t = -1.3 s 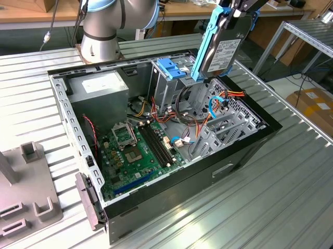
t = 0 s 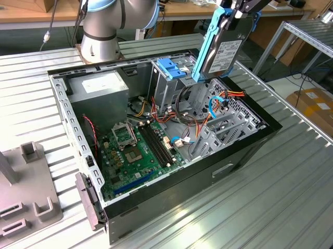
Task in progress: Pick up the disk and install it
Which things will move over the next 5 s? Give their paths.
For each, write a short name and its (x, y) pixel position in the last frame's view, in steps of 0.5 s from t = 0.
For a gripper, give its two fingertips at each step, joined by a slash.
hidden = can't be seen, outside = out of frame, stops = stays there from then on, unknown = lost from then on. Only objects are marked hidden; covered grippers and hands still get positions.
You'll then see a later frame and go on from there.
hard drive in blue caddy: (226, 44) (228, 46) (229, 47) (231, 48) (233, 50) (234, 51) (235, 51) (235, 52) (236, 52) (238, 54) (240, 56)
gripper: (219, 20)/(228, 28) (221, 22)/(230, 29) (225, 25)/(235, 33) (228, 27)/(237, 34) (228, 27)/(238, 35) (229, 27)/(238, 35) (229, 28)/(239, 36) (229, 28)/(239, 36) (230, 28)/(239, 36) (233, 31)/(243, 39) (235, 32)/(245, 40)

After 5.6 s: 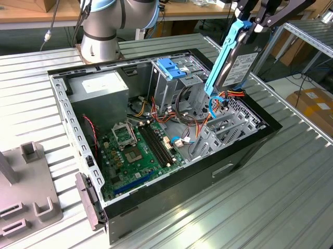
hard drive in blue caddy: (241, 57) (243, 58) (244, 60) (246, 61) (247, 62) (249, 64) (251, 65) (252, 67) stops
gripper: (236, 33)/(246, 41) (236, 33)/(247, 41) (237, 33)/(247, 42) (240, 36)/(250, 44) (242, 37)/(252, 46) (243, 38)/(253, 47) (246, 40)/(256, 49) (247, 41)/(258, 50) (248, 42)/(258, 51) stops

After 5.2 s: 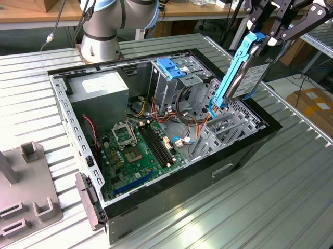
hard drive in blue caddy: (252, 69) (253, 70) (254, 71) (254, 71) (255, 72) (255, 75) (255, 75) (255, 76) (255, 77) (254, 79) (253, 82)
gripper: (248, 45)/(259, 53) (248, 45)/(259, 54) (250, 46)/(261, 55) (250, 46)/(261, 55) (250, 46)/(261, 56) (252, 49)/(262, 58) (251, 50)/(262, 59) (251, 51)/(262, 60) (251, 51)/(262, 60) (252, 51)/(262, 61) (250, 57)/(260, 66)

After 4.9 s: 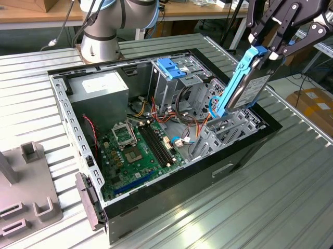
hard drive in blue caddy: (253, 81) (252, 83) (249, 86) (246, 90) (246, 91) (245, 93) (244, 95) (243, 96) stops
gripper: (250, 56)/(261, 66) (248, 58)/(259, 67) (245, 63)/(255, 73) (243, 66)/(253, 75) (242, 69)/(252, 79) (241, 73)/(250, 82) stops

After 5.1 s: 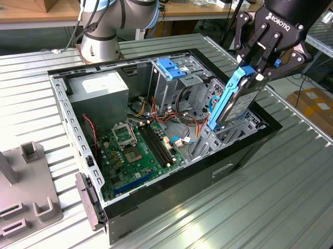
hard drive in blue caddy: (241, 98) (241, 98) (241, 99) (240, 100) (240, 101) (239, 103) (238, 105) (236, 107) (234, 110) (231, 114) (229, 118)
gripper: (239, 75)/(248, 85) (238, 76)/(248, 85) (238, 77)/(248, 86) (238, 77)/(247, 87) (237, 78)/(247, 87) (236, 80)/(246, 89) (235, 83)/(244, 92) (234, 83)/(244, 92) (231, 89)/(240, 98) (229, 94)/(237, 103) (226, 98)/(235, 107)

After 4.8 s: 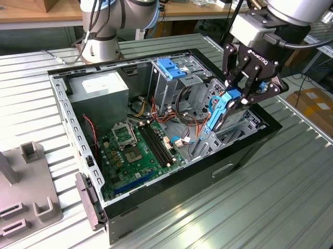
hard drive in blue caddy: (229, 117) (228, 119) (226, 122) (223, 126) (221, 131) (218, 135) (216, 137) stops
gripper: (227, 96)/(236, 105) (225, 100)/(233, 109) (224, 102)/(232, 111) (223, 104)/(231, 113) (222, 103)/(232, 114) (220, 99)/(235, 116) (220, 99)/(235, 116) (225, 97)/(241, 114) (221, 97)/(236, 113) stops

